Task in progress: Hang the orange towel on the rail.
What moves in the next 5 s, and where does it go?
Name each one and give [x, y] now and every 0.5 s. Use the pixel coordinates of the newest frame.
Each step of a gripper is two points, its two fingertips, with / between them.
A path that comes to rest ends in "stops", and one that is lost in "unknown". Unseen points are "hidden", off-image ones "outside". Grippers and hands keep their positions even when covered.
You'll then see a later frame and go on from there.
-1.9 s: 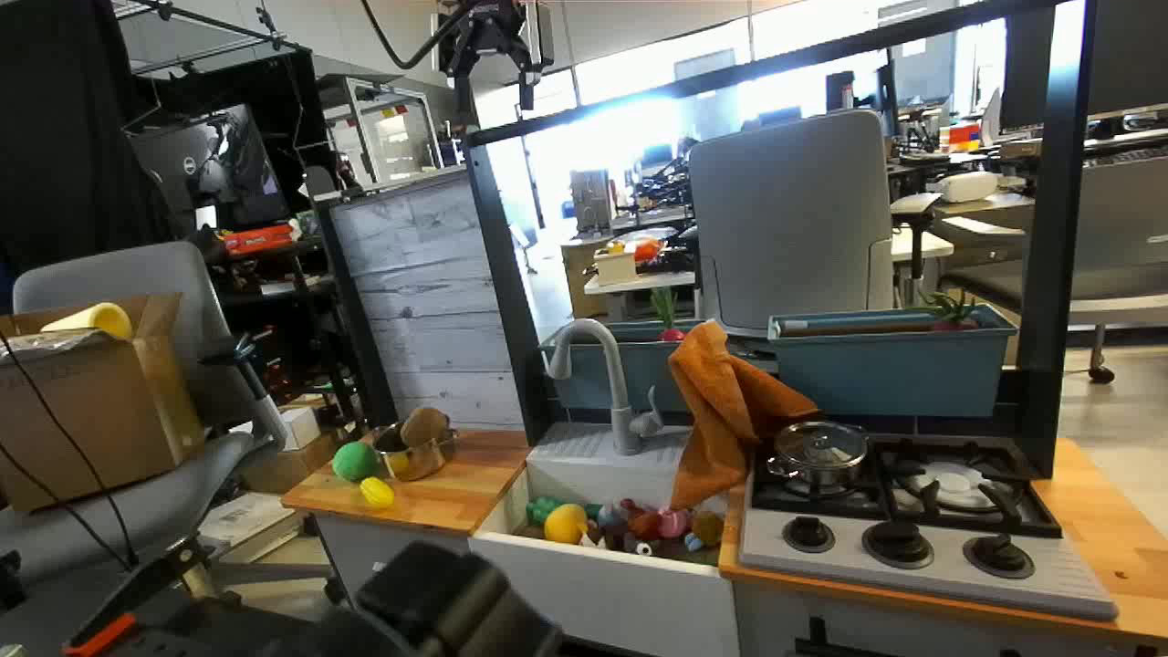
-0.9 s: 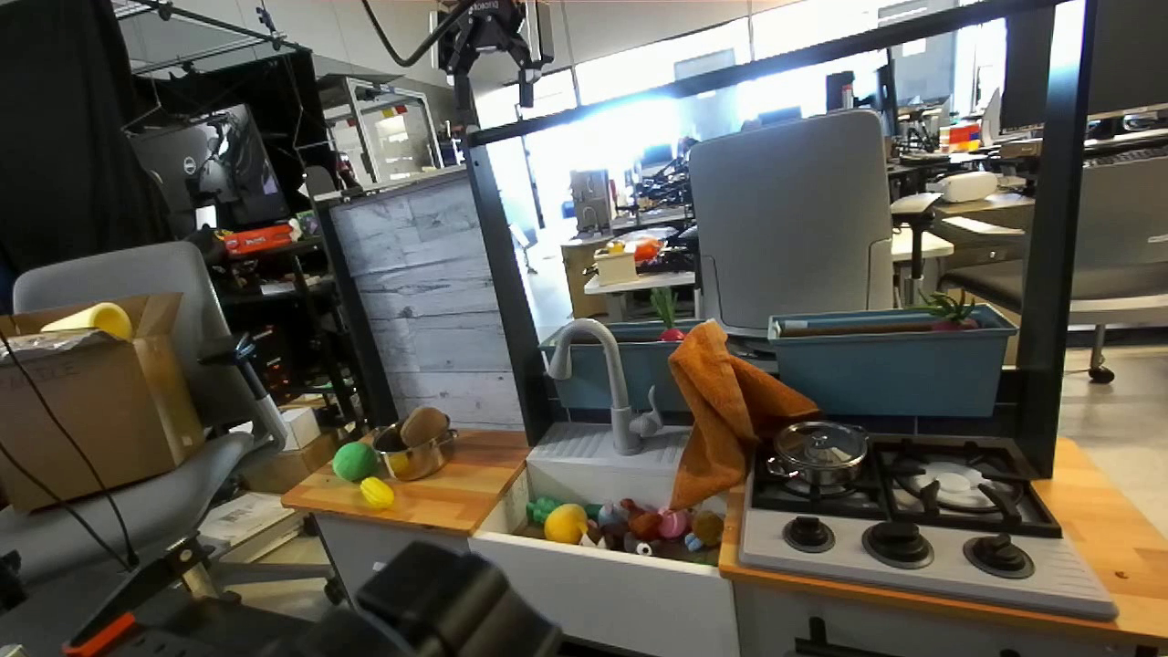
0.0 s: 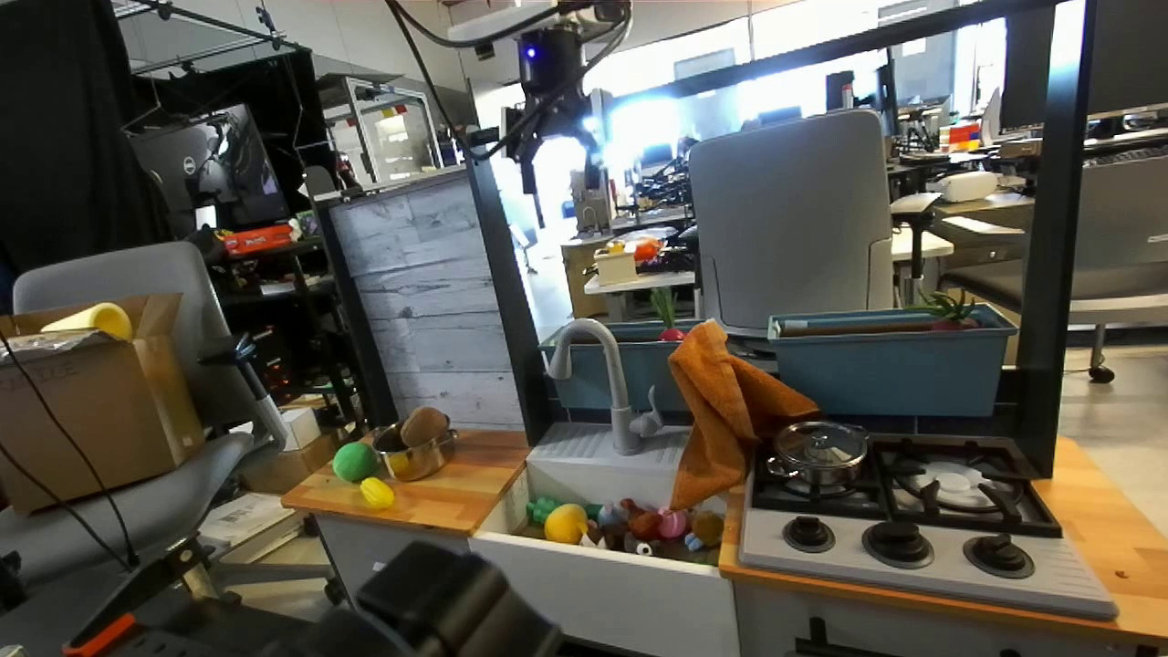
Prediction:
gripper: [591, 187]/[533, 193] [654, 240]/[586, 256] [750, 274]/[668, 304] [690, 334]/[628, 335] [684, 329]/[634, 317] [707, 317]/[669, 296] [692, 365]/[659, 340] [702, 367]/[677, 341] [710, 369]/[692, 341] [707, 384]/[693, 355] [710, 375]/[705, 360]

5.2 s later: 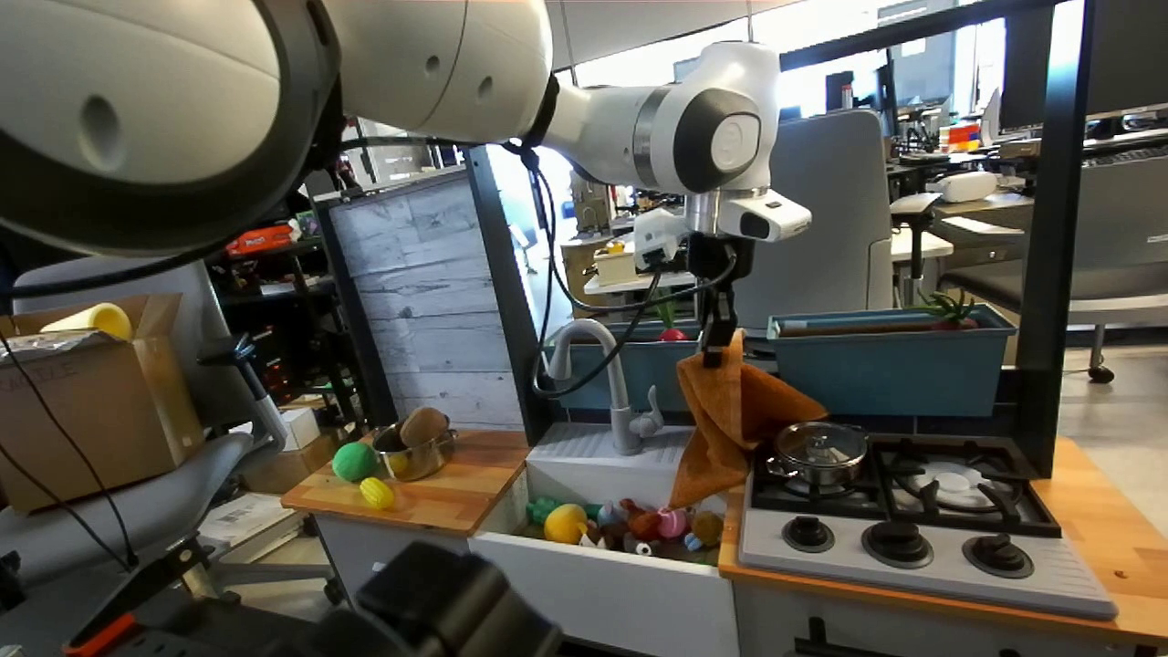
orange towel: [735, 414] [724, 407] [714, 389] [719, 376] [714, 374] [714, 369] [736, 350] [757, 332] [763, 304] [739, 288] [728, 298]
gripper: [713, 366]/[711, 358] [694, 344]/[694, 343] [696, 307]/[694, 306] [706, 280]/[703, 279] [694, 259]/[691, 259] [712, 274]/[709, 274] [811, 304]/[808, 305] [797, 244]/[794, 245] [743, 181]/[740, 182] [718, 167]/[715, 167] [719, 182]/[717, 182]

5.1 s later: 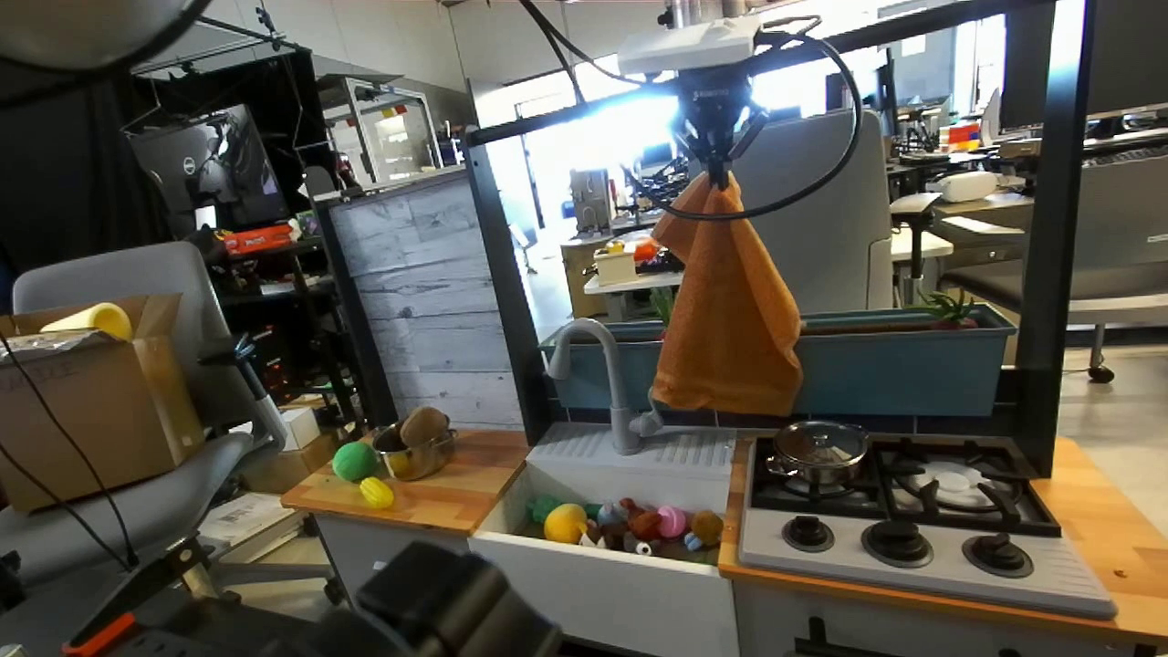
orange towel: [726, 303] [719, 340] [709, 366] [688, 317] [667, 269] [627, 215] [499, 119] [540, 121] [569, 124] [589, 124] [610, 124]
gripper: [722, 190]/[720, 190] [712, 228]/[710, 228] [705, 251]/[702, 252] [737, 221]/[735, 222] [679, 163]/[676, 163] [603, 95]/[600, 95] outside outside outside outside outside

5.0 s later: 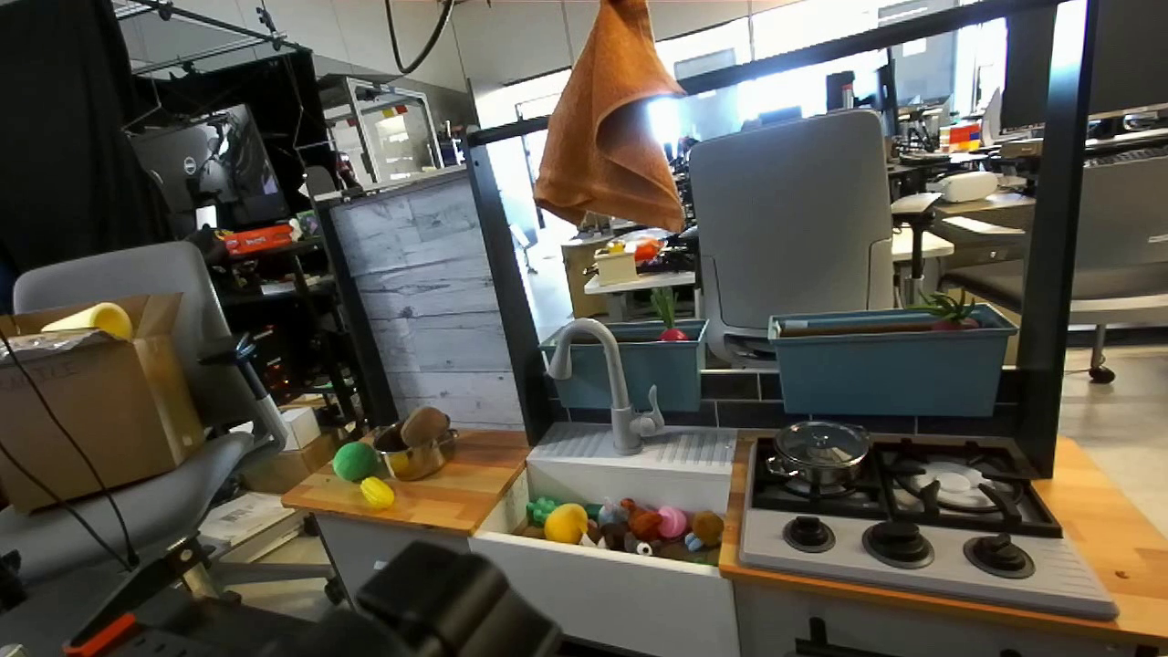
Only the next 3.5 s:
orange towel: [610, 124] [613, 146] [617, 168] [595, 130] [610, 73] [626, 156] [635, 148] [635, 148]
gripper: outside [613, 35]/[614, 34] [595, 53]/[596, 52] [604, 11]/[604, 10] outside outside [624, 3]/outside [621, 5]/outside

